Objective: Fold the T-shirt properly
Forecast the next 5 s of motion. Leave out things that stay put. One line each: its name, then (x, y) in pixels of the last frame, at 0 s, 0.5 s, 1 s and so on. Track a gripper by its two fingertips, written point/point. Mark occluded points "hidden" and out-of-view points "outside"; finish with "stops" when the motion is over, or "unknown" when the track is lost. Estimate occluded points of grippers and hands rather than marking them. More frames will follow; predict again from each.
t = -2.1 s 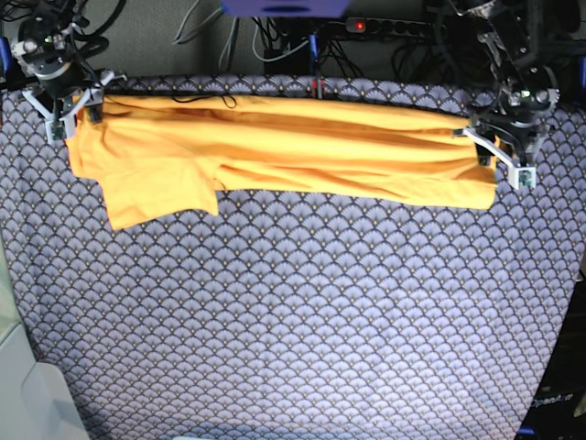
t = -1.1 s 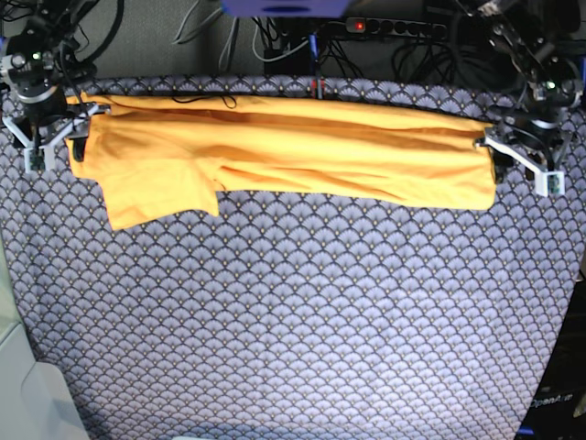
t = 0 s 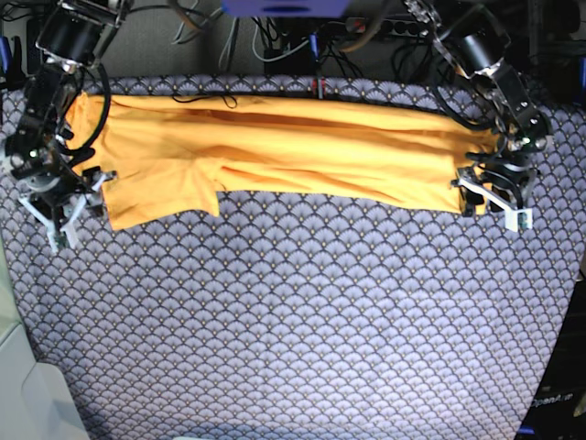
robot's left gripper: (487, 206)/(462, 209) (488, 203)/(462, 207) (488, 203)/(462, 207) (491, 200)/(465, 203) (492, 199)/(467, 202) (492, 199)/(466, 202) (494, 199)/(468, 202) stops
robot's right gripper: (102, 212)/(77, 218) (132, 220)/(108, 229) (135, 221)/(112, 228) (119, 230)/(117, 230) (102, 219)/(100, 220) (122, 181)/(120, 183) (148, 132)/(146, 133) (134, 128)/(132, 129) (117, 129)/(111, 131) (97, 147)/(72, 153) (124, 159)/(100, 168)

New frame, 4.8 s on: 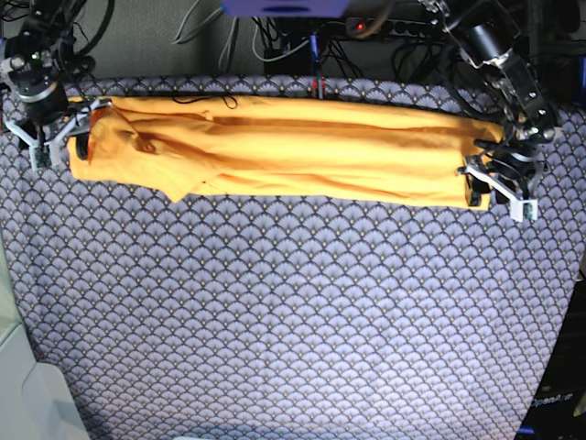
robot's right gripper: (88, 156)/(63, 161) (144, 190)/(119, 201) (170, 188)/(147, 201) (182, 191)/(160, 204) (191, 186)/(169, 200) (197, 182)/(176, 194) (190, 188)/(188, 189) (171, 178)/(169, 180) (212, 133)/(210, 135) (221, 123)/(197, 140) (227, 116)/(203, 139)

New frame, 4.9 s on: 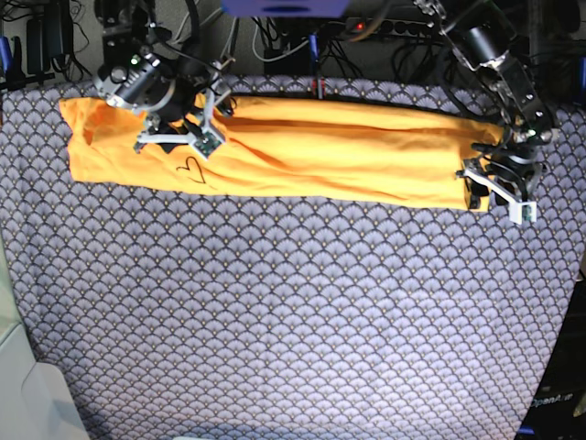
robot's right gripper: (229, 114)/(205, 136) (215, 158)/(190, 180) (153, 170)/(126, 189) (94, 155)/(66, 165) (67, 156)/(39, 164) (74, 131)/(46, 140) (105, 112)/(77, 124) (128, 114)/(100, 127) (122, 141)/(101, 150) (96, 176)/(94, 177) (87, 154)/(85, 155)

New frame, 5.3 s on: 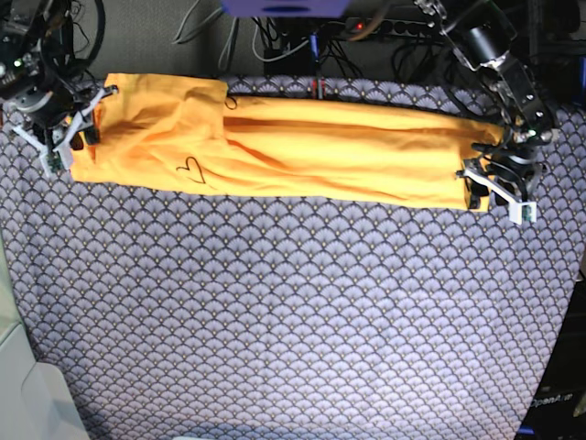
robot's right gripper: (97, 140)/(84, 145) (112, 131)/(88, 140) (119, 125)/(95, 133) (121, 134)/(98, 140) (124, 133)/(120, 134) (106, 163)/(104, 164) (114, 137)/(105, 141) (127, 131)/(103, 139) (120, 137)/(118, 138) (110, 153)/(108, 154) (97, 175)/(96, 176)

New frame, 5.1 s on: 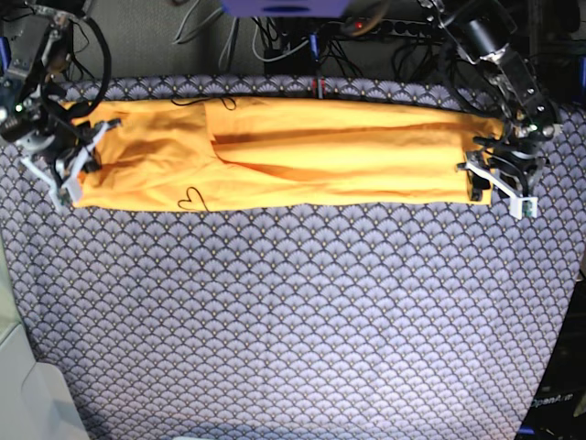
yellow-orange T-shirt: (277, 154) (277, 154) (277, 153) (277, 153) (278, 152) (278, 153) (278, 154) (278, 154) (278, 154) (277, 154) (264, 155)
robot's left gripper: (499, 194)/(472, 196) (499, 192)/(472, 194) (499, 192)/(473, 194) (501, 190)/(474, 191) (503, 188)/(476, 189) (521, 194)/(482, 194) (539, 153)/(499, 155) (529, 152)/(490, 155) (504, 156)/(466, 159) (487, 160)/(481, 160) (492, 182)/(487, 182)
robot's right gripper: (98, 167)/(96, 167) (93, 136)/(86, 138) (86, 154)/(68, 159) (85, 161)/(67, 166) (111, 154)/(93, 159) (111, 157)/(95, 160) (116, 161)/(99, 165) stops

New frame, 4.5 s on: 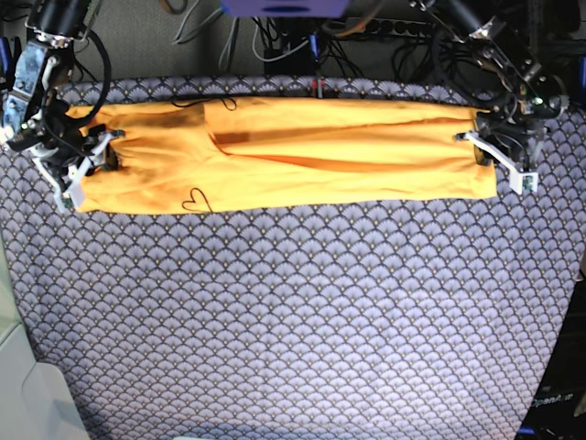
yellow-orange T-shirt: (278, 154) (265, 155) (252, 156) (235, 156) (221, 157) (219, 157) (216, 157) (214, 156) (214, 156) (214, 157) (213, 164)
robot's left gripper: (488, 159)/(480, 160) (494, 179)/(490, 179) (401, 200)/(397, 198) (316, 192)/(312, 190) (259, 188)/(255, 187) (245, 193)/(241, 192) (241, 192)/(236, 192) (238, 191)/(211, 184) (304, 188)/(304, 188) (307, 167)/(307, 167) (315, 199)/(315, 199)
robot's right gripper: (118, 161)/(101, 165) (119, 161)/(102, 165) (119, 160)/(102, 165) (119, 161)/(102, 165) (119, 161)/(102, 165) (121, 160)/(104, 165) (122, 160)/(105, 165) (122, 160)/(106, 165) (122, 161)/(106, 166) (109, 179)/(91, 187) (76, 176)/(56, 182)

